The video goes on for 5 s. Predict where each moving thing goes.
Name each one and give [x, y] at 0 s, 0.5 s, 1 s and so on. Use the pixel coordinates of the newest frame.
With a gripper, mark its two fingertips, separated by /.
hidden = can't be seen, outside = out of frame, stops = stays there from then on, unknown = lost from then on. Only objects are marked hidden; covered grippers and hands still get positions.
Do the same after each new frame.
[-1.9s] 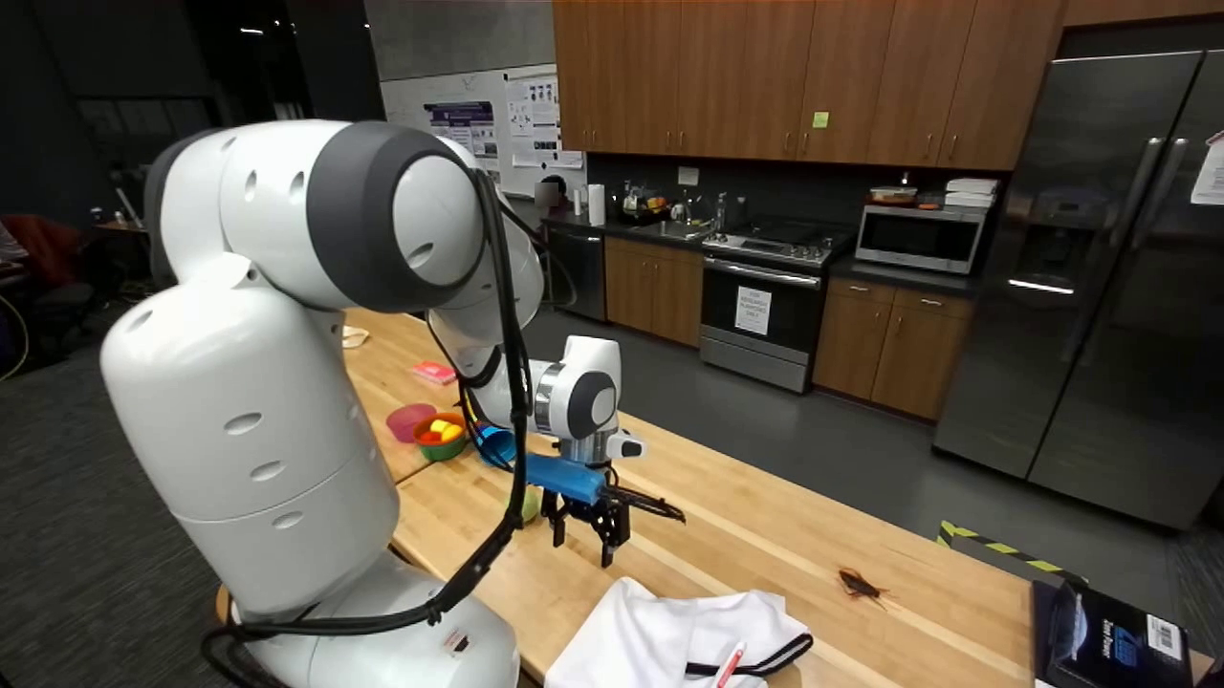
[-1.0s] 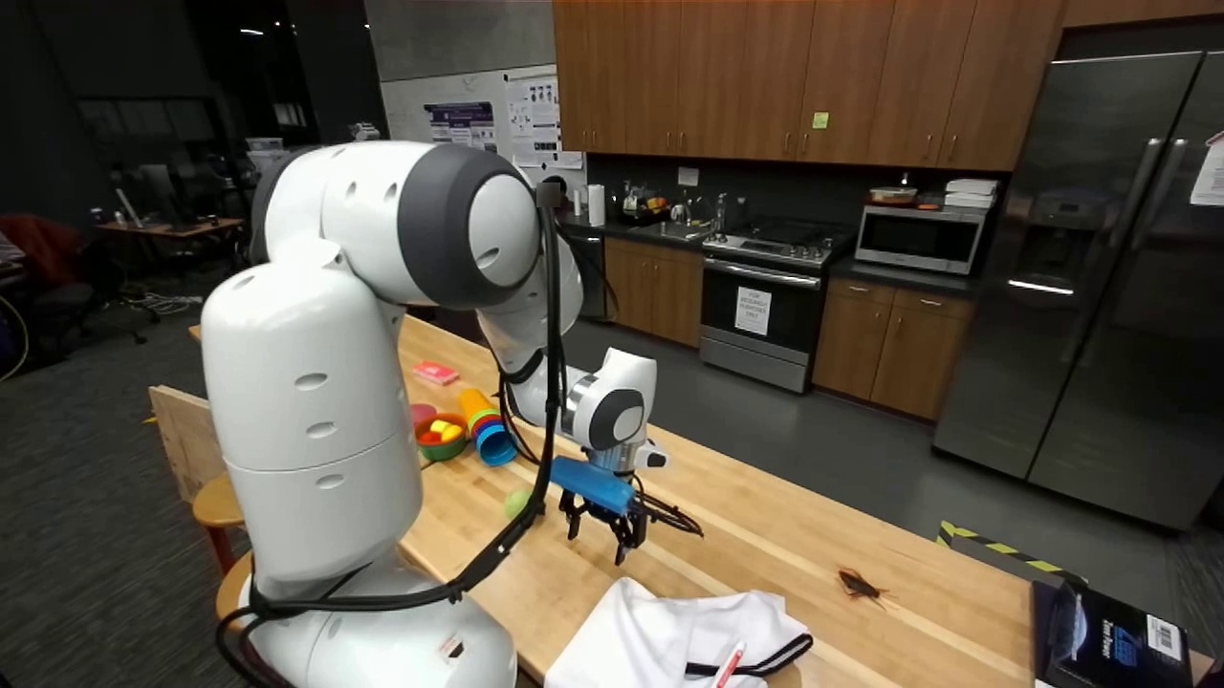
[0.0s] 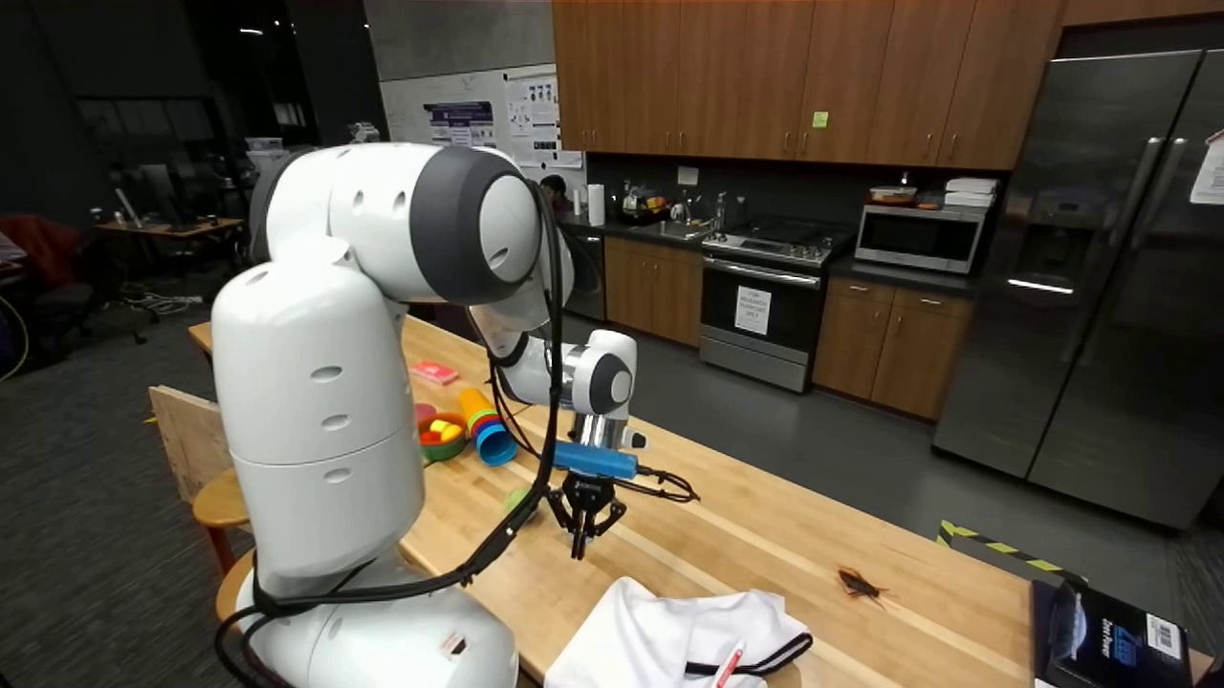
gripper: [580, 560]/[574, 558] [534, 536]/[534, 536] [562, 543]/[561, 543] [603, 539]/[603, 539] [612, 540]/[598, 540] [616, 540]/[593, 541] [625, 549]/[580, 537] [602, 561]/[560, 538] [595, 559]/[556, 533] [592, 552]/[565, 519] [575, 572]/[562, 549]

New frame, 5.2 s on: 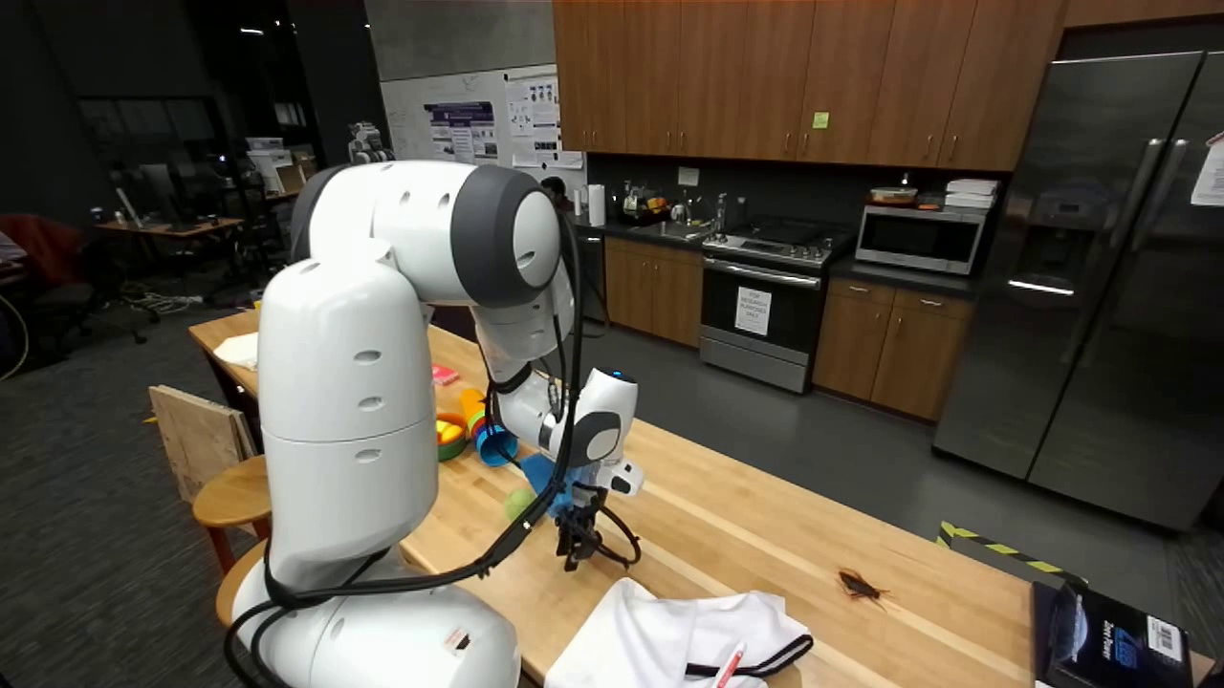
gripper: [569, 570]/[561, 555] [568, 549]/[568, 549] [559, 547]/[559, 547] [565, 544]/[565, 543] [573, 536]/[573, 535] [565, 549]/[565, 548] [569, 555]/[564, 553] [572, 558]/[558, 554] [600, 573]/[564, 575] [618, 569]/[579, 580] [624, 565]/[591, 584]

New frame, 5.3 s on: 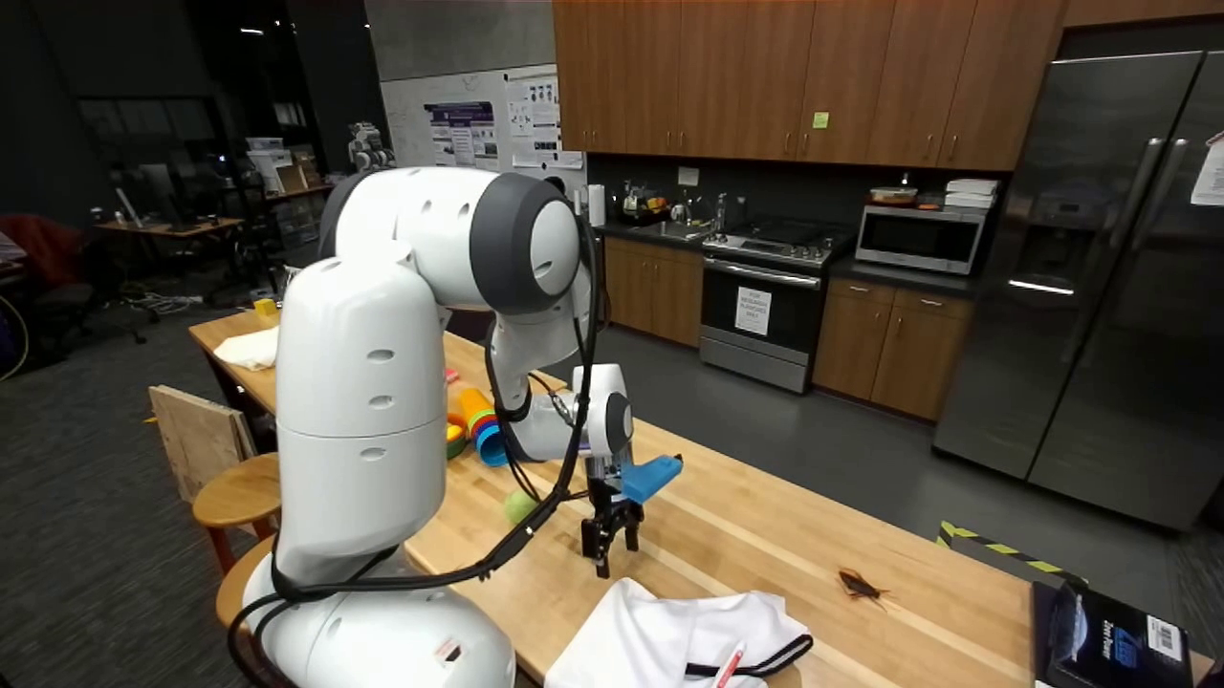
gripper: [631, 551]/[605, 577] [622, 551]/[602, 578] [613, 540]/[599, 570] [614, 539]/[604, 571] [608, 536]/[599, 567] [596, 530]/[603, 560] [585, 535]/[610, 561] [581, 531]/[595, 564] [579, 514]/[576, 548] [573, 523]/[573, 557] [566, 513]/[559, 547]

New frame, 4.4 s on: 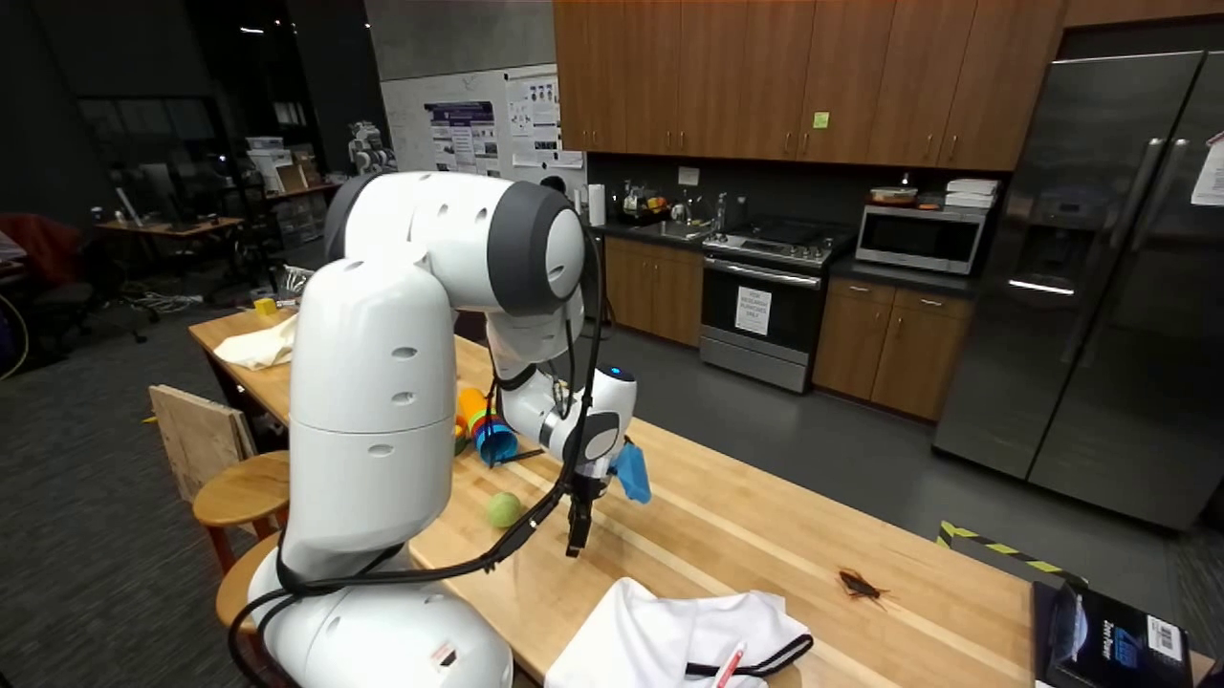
gripper: [572, 521]/[571, 555] [569, 519]/[565, 553] [571, 497]/[550, 527] [586, 484]/[559, 512] [587, 474]/[553, 496] [604, 459]/[564, 470] [646, 431]/[606, 437] [612, 484]/[571, 482] [599, 491]/[558, 487] [571, 508]/[530, 501] [550, 517]/[513, 499]

